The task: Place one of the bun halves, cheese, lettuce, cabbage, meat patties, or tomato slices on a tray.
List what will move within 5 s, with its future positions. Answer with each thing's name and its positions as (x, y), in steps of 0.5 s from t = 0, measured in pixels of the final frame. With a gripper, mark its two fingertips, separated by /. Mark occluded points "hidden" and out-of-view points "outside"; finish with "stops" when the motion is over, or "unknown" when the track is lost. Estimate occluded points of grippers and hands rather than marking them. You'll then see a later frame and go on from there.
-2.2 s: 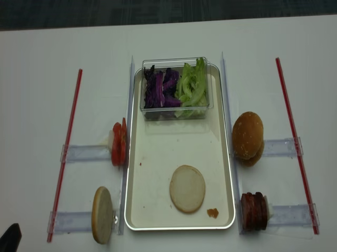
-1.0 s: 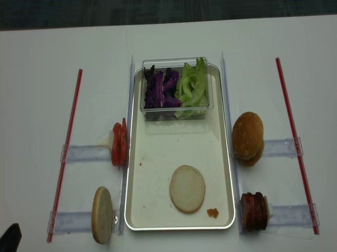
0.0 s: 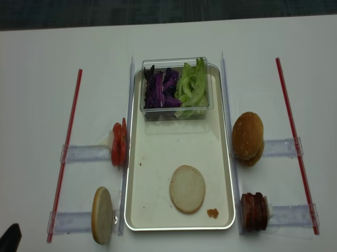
robot's left gripper: outside outside outside outside outside outside/(1, 223) outside/(6, 222) outside/(13, 229) outside/(18, 232) outside/(22, 232) outside/(21, 210)

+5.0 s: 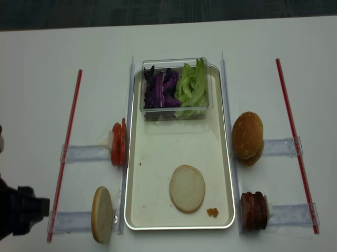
robot's left gripper: outside/(21, 210) (1, 191)/(29, 190) (12, 178)/(38, 178) (22, 157)/(47, 157) (32, 141)/(55, 140) (41, 132)/(61, 131) (67, 131)/(87, 130) (97, 122)/(117, 121) (123, 123)/(143, 124) (120, 122)/(137, 122) (118, 133)/(135, 134)

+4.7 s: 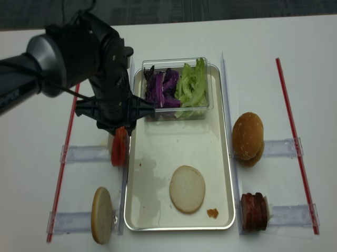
overlapping red tomato slices: (122, 142) (122, 142) (122, 142) (122, 142) (122, 142) (122, 142) (122, 142) (122, 142) (122, 141) (121, 134) (120, 131)
robot's left gripper: (118, 130)/(135, 130) (119, 136)/(136, 137) (125, 139)/(141, 140) (124, 138)/(137, 138) (122, 143)/(135, 144) (123, 143)/(132, 144) (125, 143)/(129, 143) (125, 143)/(128, 144) (123, 144)/(127, 144) (119, 133)/(123, 134) (119, 129)/(123, 130)

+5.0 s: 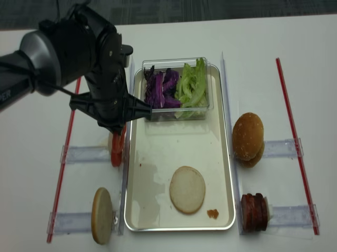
overlapping red tomato slices: (120, 131) (120, 127) (119, 129) (121, 144) (125, 154) (131, 159) (144, 174) (160, 168) (177, 170) (186, 184) (190, 183)
robot's left gripper: (119, 130)/(122, 130) (120, 124)/(124, 124) (119, 127)/(123, 127) (121, 142)/(125, 141) (123, 159)/(127, 158) (134, 157)/(138, 156) (148, 178)/(151, 177) (173, 174)/(176, 173) (193, 175)/(195, 174) (206, 187)/(208, 186) (202, 195)/(205, 194)

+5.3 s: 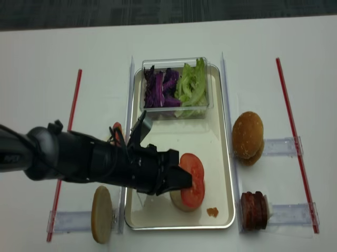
overlapping red tomato slices: (192, 181) (192, 185) (190, 184) (189, 184) (190, 185) (191, 188) (191, 186) (189, 186) (187, 186) (186, 185) (183, 184)
robot's left gripper: (211, 186)/(213, 185) (212, 188)/(214, 187) (207, 187)/(209, 186) (207, 187)/(209, 186) (208, 188)/(210, 187) (210, 193)/(212, 192) (211, 189)/(213, 188) (207, 191)/(217, 187) (204, 188)/(216, 182) (202, 185)/(214, 179) (193, 177)/(205, 169)

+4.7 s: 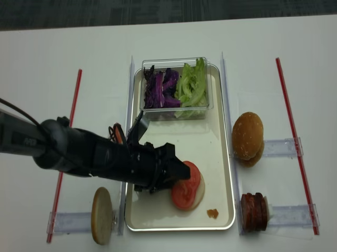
robot's left gripper: (200, 184)/(212, 177) (188, 172)/(200, 163) (184, 167)/(195, 157) (187, 167)/(197, 157) (189, 160)/(199, 151) (182, 168)/(195, 162) (167, 164)/(182, 160) (150, 156)/(165, 155) (123, 133)/(140, 135) (107, 131)/(124, 134) (79, 123)/(96, 124)

